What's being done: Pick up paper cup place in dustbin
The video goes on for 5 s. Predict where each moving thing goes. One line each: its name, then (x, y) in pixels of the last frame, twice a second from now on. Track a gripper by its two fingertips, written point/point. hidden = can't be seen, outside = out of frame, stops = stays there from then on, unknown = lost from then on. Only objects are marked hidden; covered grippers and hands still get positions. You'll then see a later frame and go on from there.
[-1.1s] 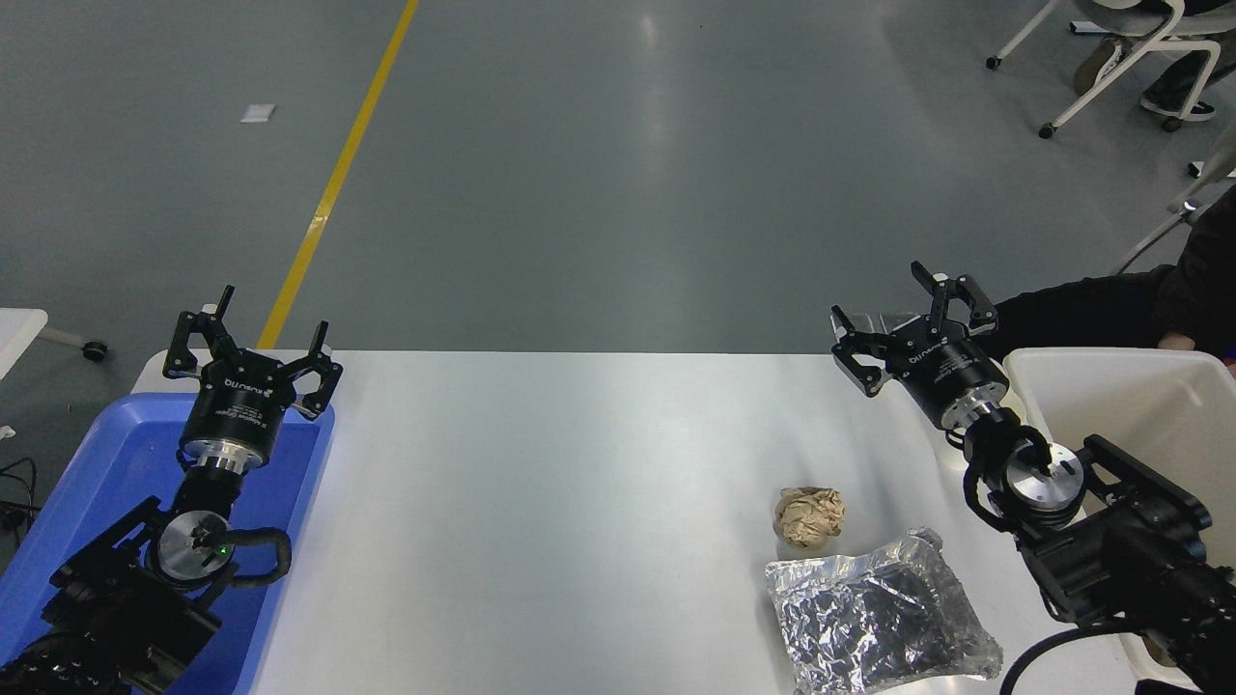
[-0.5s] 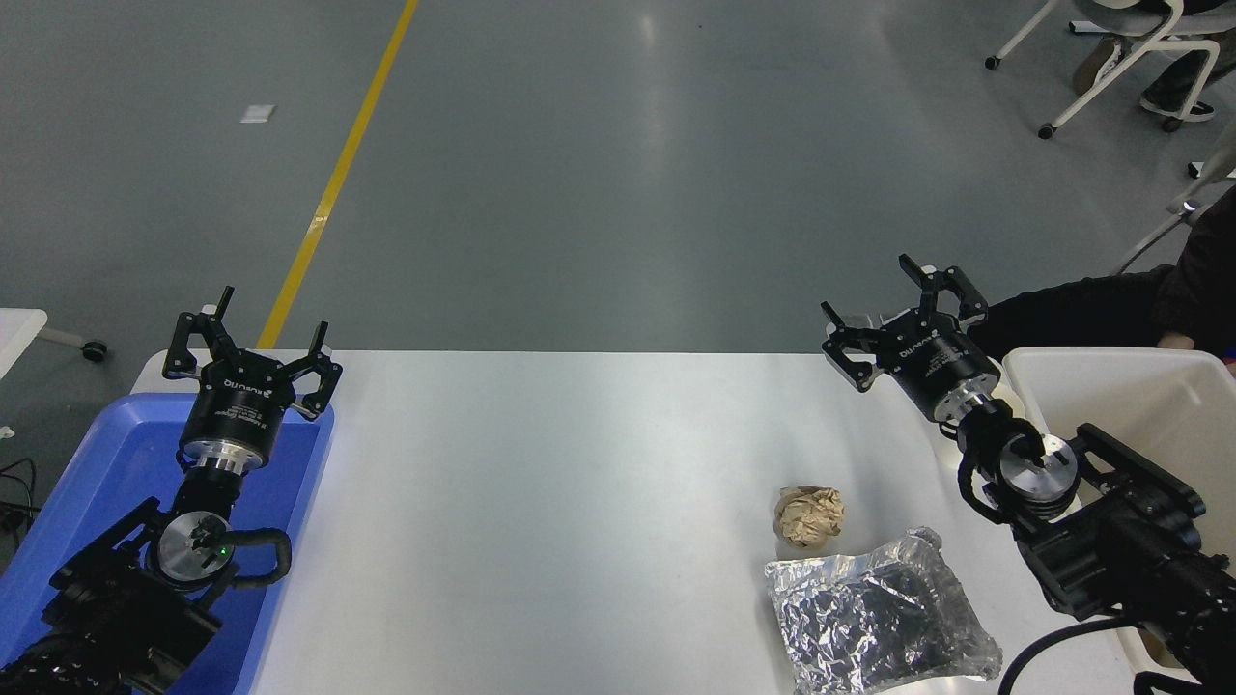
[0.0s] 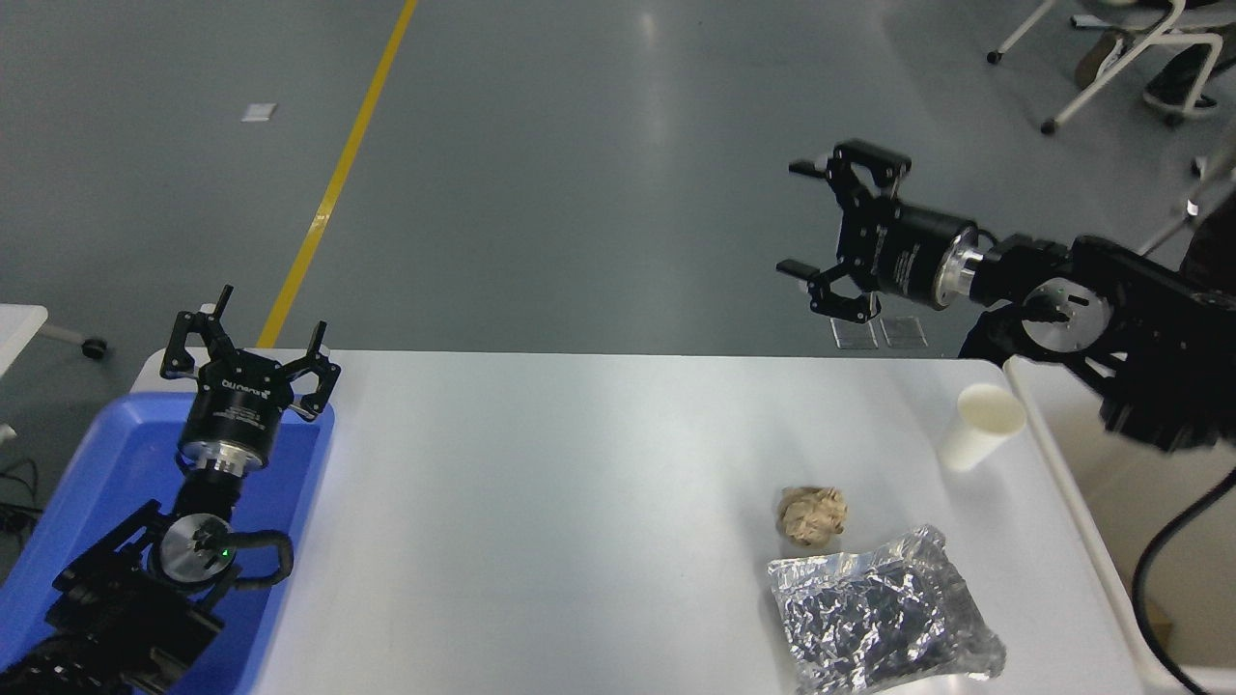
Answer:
white paper cup: (981, 427) (981, 427) (981, 427) (981, 427) (981, 427) (981, 427) (981, 427) (981, 427) (981, 427) (980, 416) (997, 362)
robot's right gripper: (791, 176)/(780, 262) (767, 302)/(837, 338) (795, 374)/(891, 378) (838, 391)/(949, 387) (889, 388)/(1003, 381) (972, 353)/(1070, 336) (992, 363)/(1081, 358) (1001, 396)/(1086, 400) (1015, 422)/(1025, 423) (1016, 418)/(1016, 418) (1025, 369)/(1025, 369)

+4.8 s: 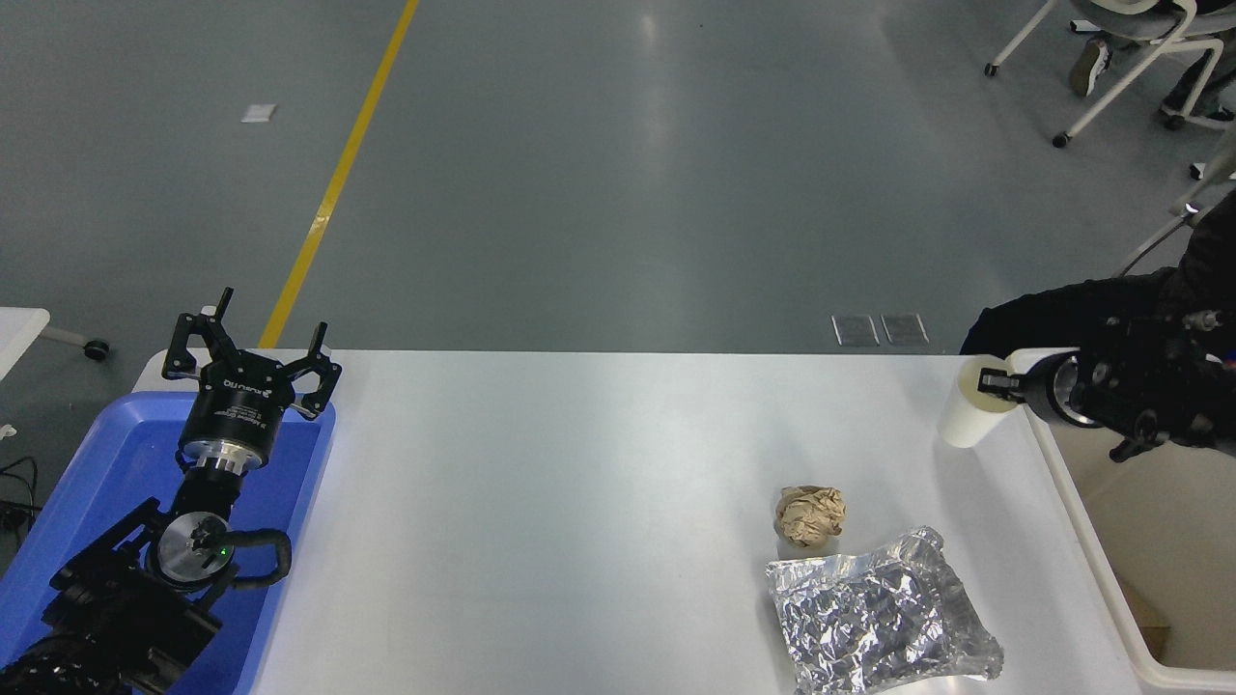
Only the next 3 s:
white paper cup: (979, 402) (1021, 308) (1054, 254) (1224, 325) (1188, 402) (1168, 450) hidden
robot's right gripper: (1010, 404)/(1010, 404) (1063, 297)/(1063, 297) (1099, 225)/(1099, 225) outside outside (1190, 450)/outside (1190, 416)/outside

